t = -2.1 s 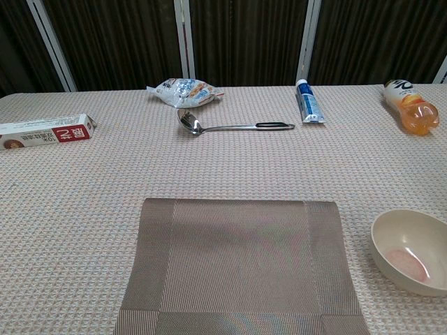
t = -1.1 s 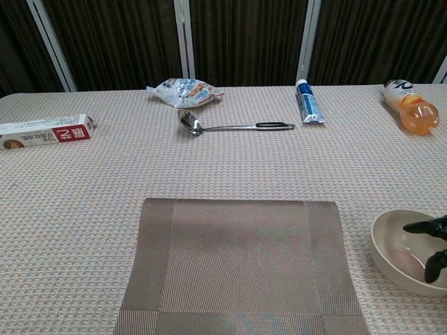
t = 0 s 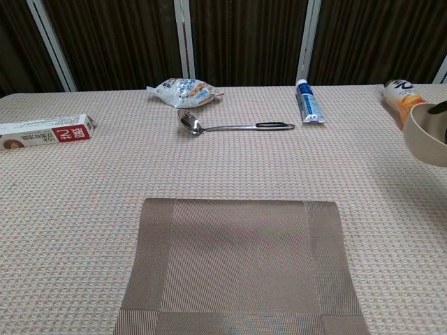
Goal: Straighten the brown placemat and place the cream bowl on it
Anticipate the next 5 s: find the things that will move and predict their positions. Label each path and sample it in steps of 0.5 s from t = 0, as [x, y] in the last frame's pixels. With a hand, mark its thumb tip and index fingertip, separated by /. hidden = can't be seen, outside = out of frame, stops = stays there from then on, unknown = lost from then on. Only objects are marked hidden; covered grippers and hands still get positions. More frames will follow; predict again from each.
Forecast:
cream bowl: [438, 135] [446, 135] [446, 146] stops
left robot hand: outside outside outside outside [54, 313]/[101, 265] [83, 334]/[125, 310] [96, 334]/[135, 317] [106, 334]/[141, 321] [115, 334]/[144, 329] [120, 334]/[139, 334] [126, 324]/[136, 326]

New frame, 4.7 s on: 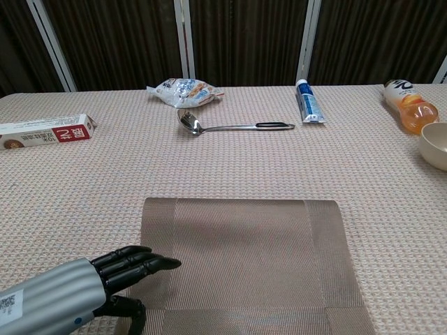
brown placemat: [244, 269] [244, 267] [238, 264] [244, 208] [231, 214] [220, 218] [220, 218] [220, 218] [220, 218] [217, 218] [213, 216]
left robot hand: [122, 334]/[135, 334] [129, 317]/[136, 320] [158, 178]/[164, 176] [156, 82]/[162, 75] [94, 94]/[101, 48] [45, 104]/[52, 27] outside outside outside outside outside
right robot hand: outside outside outside outside outside outside [436, 267]/[362, 183] [388, 304]/[310, 218] [363, 304]/[289, 222] [347, 297]/[278, 220] [328, 279]/[267, 209]

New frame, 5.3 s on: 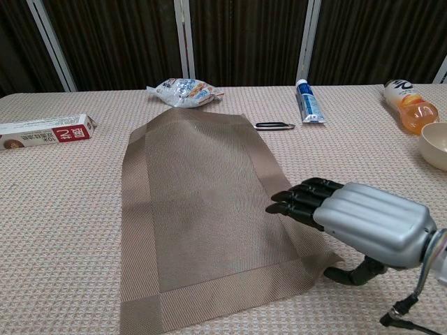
brown placemat: [213, 216] [212, 215] [221, 220] [273, 241] [341, 236] [333, 211] [327, 212] stops
left robot hand: outside outside outside outside outside outside outside [0, 157]/[24, 73] [64, 222]/[121, 149] [118, 242]/[172, 186] [154, 248]/[203, 197]
right robot hand: [325, 272]/[267, 209] [322, 261]/[290, 238] [338, 259]/[332, 256] [411, 250]/[405, 247] [441, 178]/[439, 172] [410, 124]/[400, 119] [444, 94]/[384, 36] outside outside outside outside

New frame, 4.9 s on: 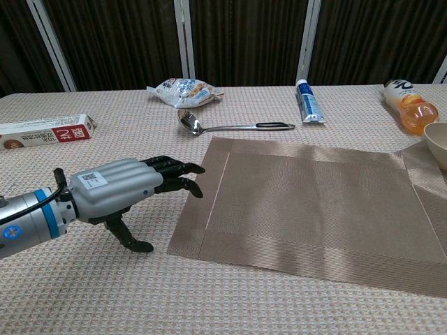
brown placemat: [327, 212] [327, 212] [327, 212] [329, 212] [331, 211] [332, 212] [329, 214] [316, 220] [275, 236] [238, 252] [228, 255]
left robot hand: [152, 248]/[201, 196] [162, 248]/[210, 200] [165, 247]/[213, 201] [175, 245]/[219, 208] [186, 243]/[223, 219] [190, 240]/[210, 237] [191, 241]/[197, 242] [170, 239]/[178, 240] [108, 265]/[118, 265] [51, 296]/[64, 295] [28, 304]/[53, 286]

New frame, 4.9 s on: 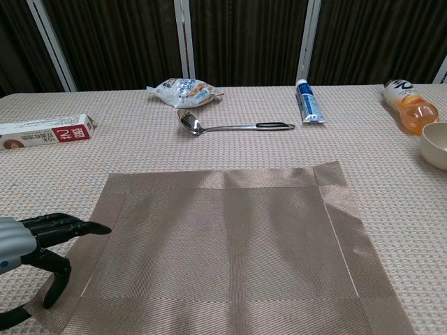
cream bowl: [446, 147] [446, 147] [446, 147] [446, 147] [446, 147] [446, 135] [400, 115] [289, 144] [214, 184] [208, 213] [215, 216]
left robot hand: [30, 310]/[47, 306] [13, 271]/[89, 162] outside outside outside outside outside outside outside outside outside
right robot hand: outside outside outside outside outside [446, 155]/[446, 138] [409, 145]/[410, 128] [311, 171]/[309, 157] [245, 208]/[240, 197] [248, 234]/[214, 218] [321, 210]/[246, 145]

